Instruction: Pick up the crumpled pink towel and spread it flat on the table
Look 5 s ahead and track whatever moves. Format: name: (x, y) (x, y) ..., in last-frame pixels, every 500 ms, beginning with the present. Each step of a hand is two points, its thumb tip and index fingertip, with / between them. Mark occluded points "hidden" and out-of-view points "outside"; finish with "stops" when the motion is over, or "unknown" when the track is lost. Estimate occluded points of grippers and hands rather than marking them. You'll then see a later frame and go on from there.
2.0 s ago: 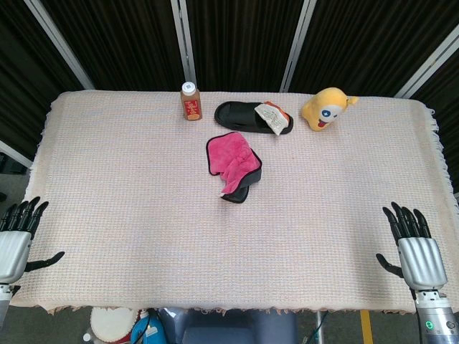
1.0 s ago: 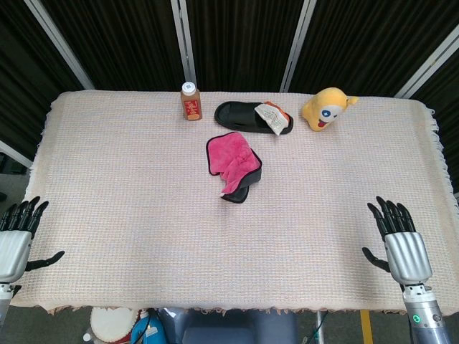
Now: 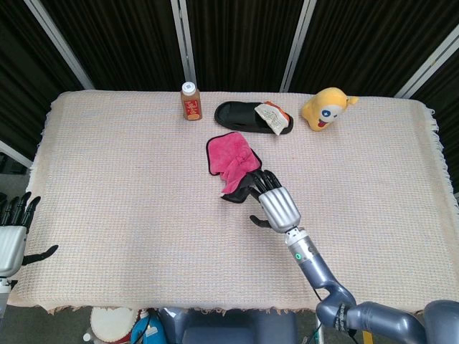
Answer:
pink towel: (234, 165) (234, 165) (234, 165) (234, 165) (234, 165) (233, 163) (227, 159) (219, 158) (217, 154) (215, 153) (214, 157)
left robot hand: (58, 245)/(40, 196) (54, 244)/(36, 195) (57, 244)/(39, 195) (59, 245)/(42, 196) (61, 246)/(45, 197) (66, 248)/(51, 199) (77, 245)/(63, 198) (87, 237)/(75, 190) (123, 216)/(112, 167) (171, 198)/(155, 149) (198, 190)/(181, 142)
right robot hand: (250, 216)/(249, 188) (232, 205)/(229, 180) (231, 201)/(228, 181) (230, 198)/(229, 185) (230, 196)/(228, 186) (232, 180)/(231, 170) (231, 155)/(230, 144) (222, 133)/(219, 121) (213, 123)/(211, 112) (214, 123)/(213, 111) (210, 127)/(208, 116)

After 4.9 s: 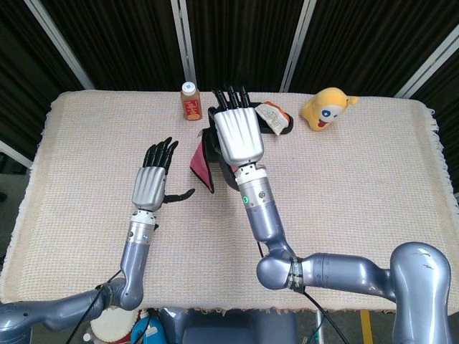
left robot hand: (195, 189)/(178, 141) (209, 192)/(191, 145) (208, 189)/(190, 143) (208, 183)/(191, 136) (213, 186)/(196, 140) (210, 185)/(195, 141) (202, 172)/(188, 131) (197, 172)/(189, 151) (195, 171)/(186, 169) (190, 170)/(184, 168) (186, 168)/(181, 163)
right robot hand: (211, 126)/(209, 115) (205, 130)/(203, 119) (207, 130)/(204, 118) (210, 131)/(207, 120) (209, 133)/(207, 121) (211, 132)/(209, 120) (216, 130)/(214, 119) (219, 130)/(217, 119) (219, 131)/(217, 120) (221, 131)/(219, 120) (228, 133)/(226, 122)

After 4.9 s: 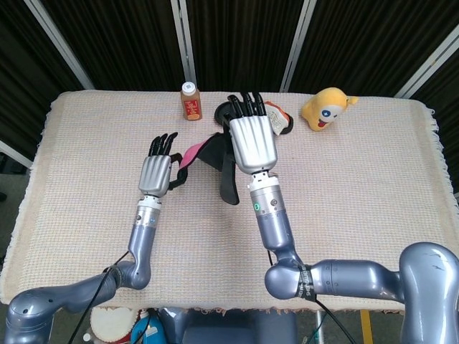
pink towel: (218, 159) (222, 161) (226, 161) (228, 153) (226, 143) (222, 164) (216, 182) (217, 191) (219, 200) (217, 208) (218, 214)
left robot hand: (186, 168)/(181, 165) (183, 165)/(177, 158) (182, 160)/(176, 150) (192, 148)/(186, 138) (200, 140)/(194, 129) (196, 172)/(191, 160) (189, 203)/(185, 190) (186, 220)/(181, 209) (186, 235)/(183, 223) (179, 247)/(176, 236) (183, 257)/(180, 247)
right robot hand: (226, 133)/(224, 121) (238, 137)/(237, 125) (249, 138)/(249, 127) (253, 126)/(253, 114) (248, 115)/(248, 104) (245, 145)/(244, 134) (249, 182)/(247, 172) (259, 202)/(257, 193) (264, 215)/(264, 206) (263, 232)/(263, 224) (263, 241)/(263, 232)

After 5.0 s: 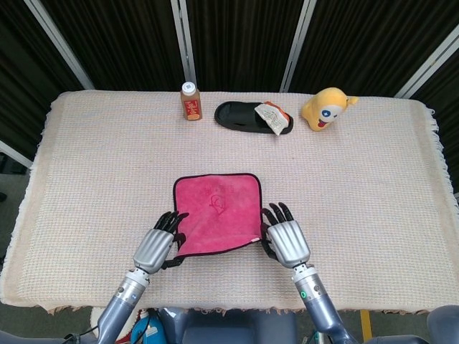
pink towel: (218, 214) (219, 218) (220, 221) stops
left robot hand: (183, 257)/(180, 247) (185, 264)/(182, 252) (185, 272)/(186, 248) (181, 283)/(188, 239) (164, 249)/(176, 223) (170, 230)/(182, 207) (171, 224)/(184, 202) (164, 219)/(176, 197) (163, 216)/(175, 194) (169, 218)/(181, 196) (168, 218)/(181, 195)
right robot hand: (263, 241)/(263, 232) (262, 248)/(261, 239) (265, 255)/(257, 232) (270, 263)/(256, 226) (279, 257)/(267, 214) (286, 240)/(276, 197) (286, 236)/(277, 193) stops

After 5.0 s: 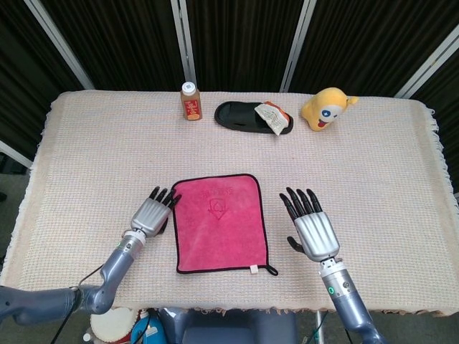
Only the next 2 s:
left robot hand: (168, 218)/(181, 195) (162, 216)/(175, 193) (167, 223)/(175, 188) (163, 231)/(164, 185) (130, 240)/(116, 190)
right robot hand: (288, 237)/(280, 193) (286, 239)/(278, 195) (295, 237)/(289, 193) (309, 239)/(307, 195) (336, 251)/(341, 206)

